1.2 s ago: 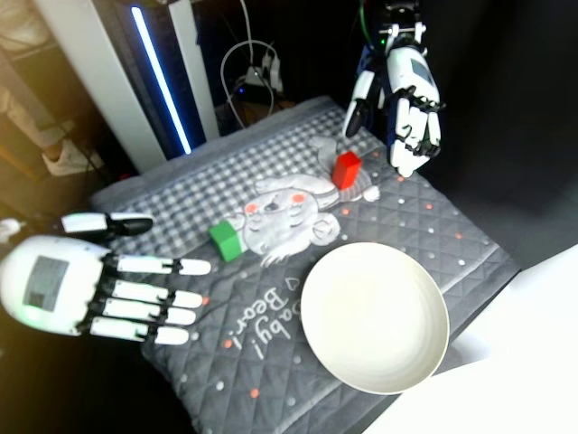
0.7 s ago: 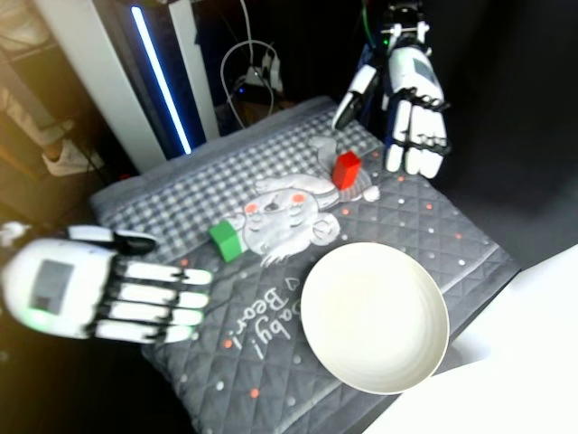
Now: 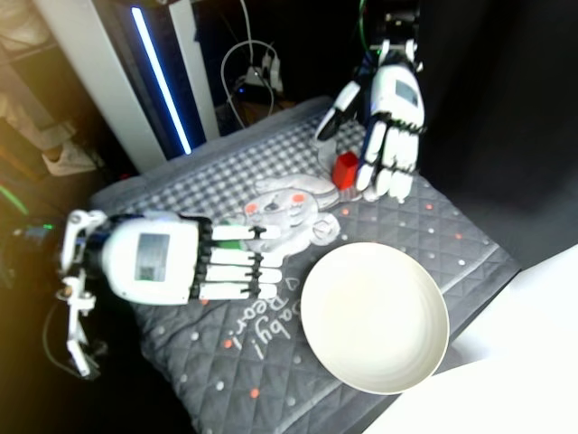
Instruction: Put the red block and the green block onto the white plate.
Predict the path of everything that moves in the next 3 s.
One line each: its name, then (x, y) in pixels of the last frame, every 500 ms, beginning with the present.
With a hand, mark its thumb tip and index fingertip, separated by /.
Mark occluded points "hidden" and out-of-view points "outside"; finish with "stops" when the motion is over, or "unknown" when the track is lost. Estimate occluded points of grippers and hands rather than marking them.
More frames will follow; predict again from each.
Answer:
red block: (346, 170) (345, 170) (343, 165) (347, 175) (361, 216) (383, 265) (382, 279)
green block: (226, 241) (226, 241) (226, 240) (238, 243) (295, 270) (343, 288) hidden
left robot hand: (210, 223)/(279, 232) (212, 234)/(275, 245) (216, 239)/(259, 251) (226, 243)/(268, 254) (281, 268)/(326, 280) (326, 271)/(387, 292) (325, 214)/(418, 233)
right robot hand: (320, 138)/(360, 189) (330, 149)/(356, 192) (334, 154)/(344, 180) (342, 161)/(348, 188) (359, 197)/(366, 228) (370, 237)/(406, 266) (354, 205)/(428, 258)

